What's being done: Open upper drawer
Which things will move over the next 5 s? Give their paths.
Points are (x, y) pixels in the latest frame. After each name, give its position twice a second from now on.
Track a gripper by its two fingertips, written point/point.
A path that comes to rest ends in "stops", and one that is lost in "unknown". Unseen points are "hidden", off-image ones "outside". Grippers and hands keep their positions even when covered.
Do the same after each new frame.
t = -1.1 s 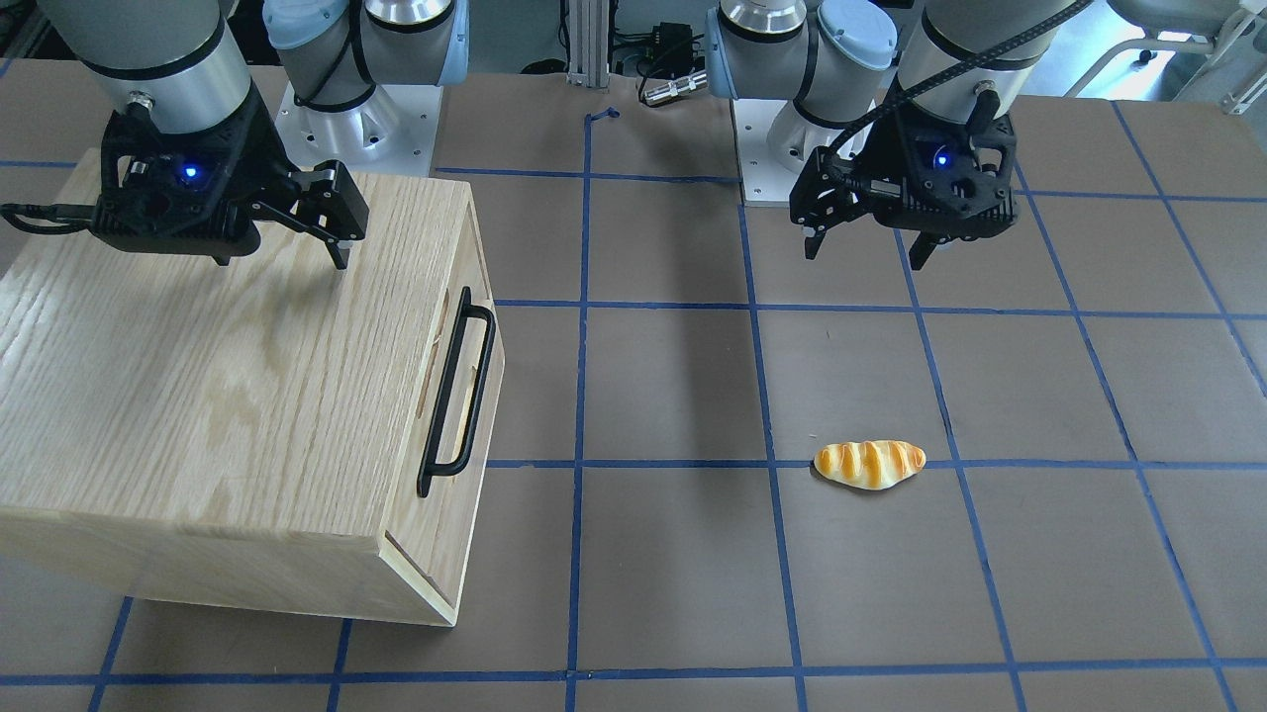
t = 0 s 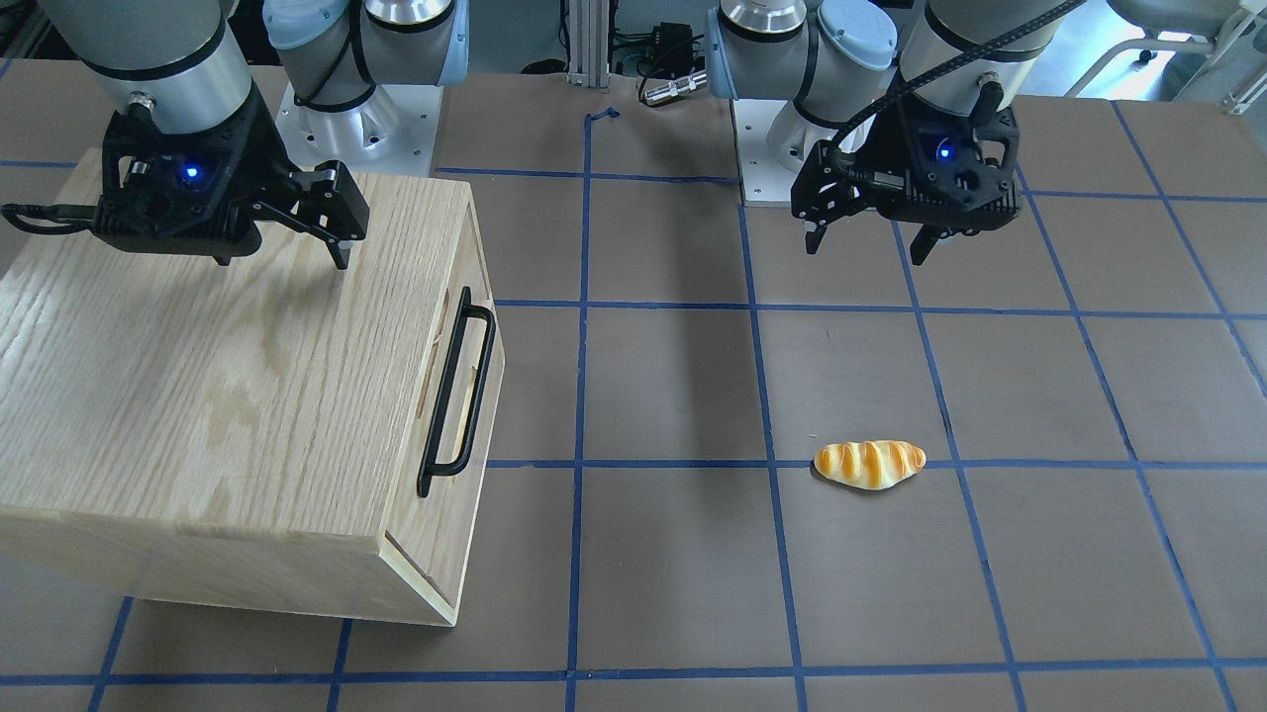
robot's left gripper: (910, 259)/(813, 250) (908, 260)/(812, 251) (872, 267)/(780, 255) (760, 300)/(677, 286) (623, 361)/(540, 347) (562, 386)/(477, 372) (550, 390)/(465, 374) (550, 394)/(467, 379) (547, 394)/(464, 380) (550, 399)/(466, 385) (562, 403)/(478, 385)

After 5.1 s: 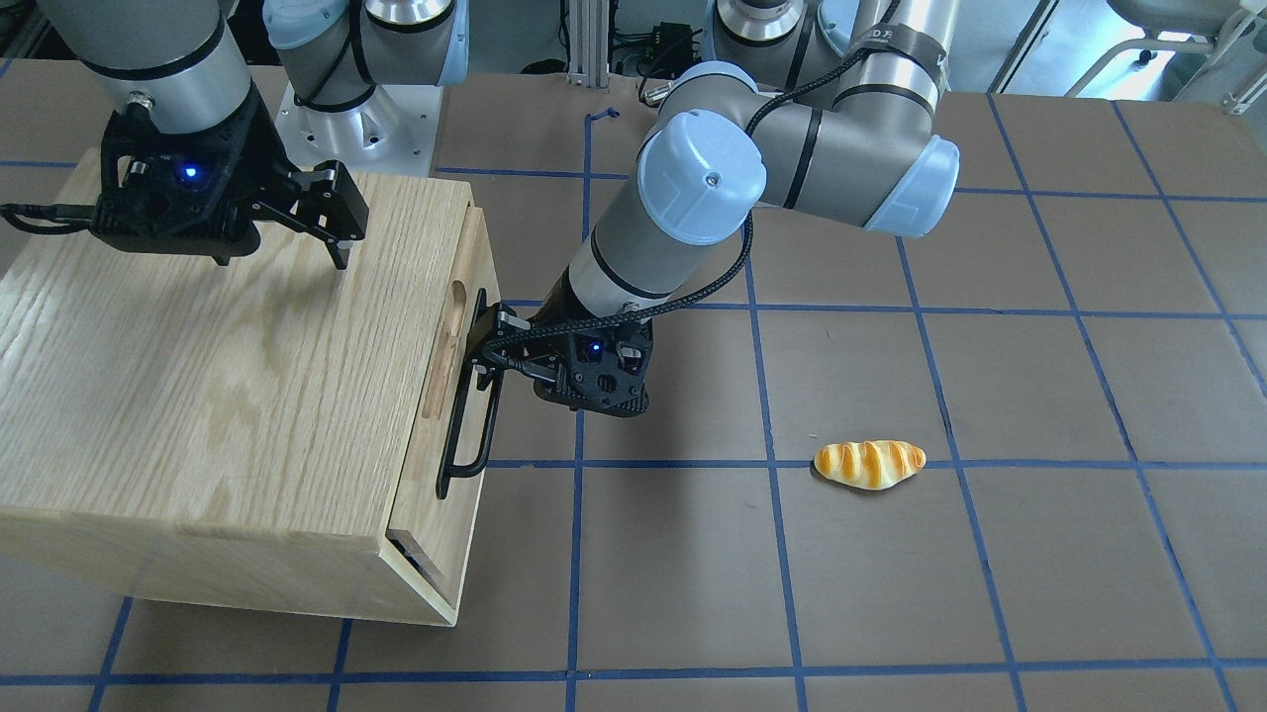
wooden upper drawer with black handle: (339, 394) (355, 394) (371, 395) (419, 398) (490, 401) (549, 404) stops
robot's left gripper: (567, 404)/(483, 386) (588, 406)/(504, 387) (620, 414)/(536, 394) (674, 416)/(591, 397) (738, 405)/(658, 393) (784, 387)/(705, 376) (793, 379)/(713, 368) (828, 335)/(744, 325) (941, 254)/(844, 247) (961, 206)/(857, 200) (954, 217)/(851, 211)

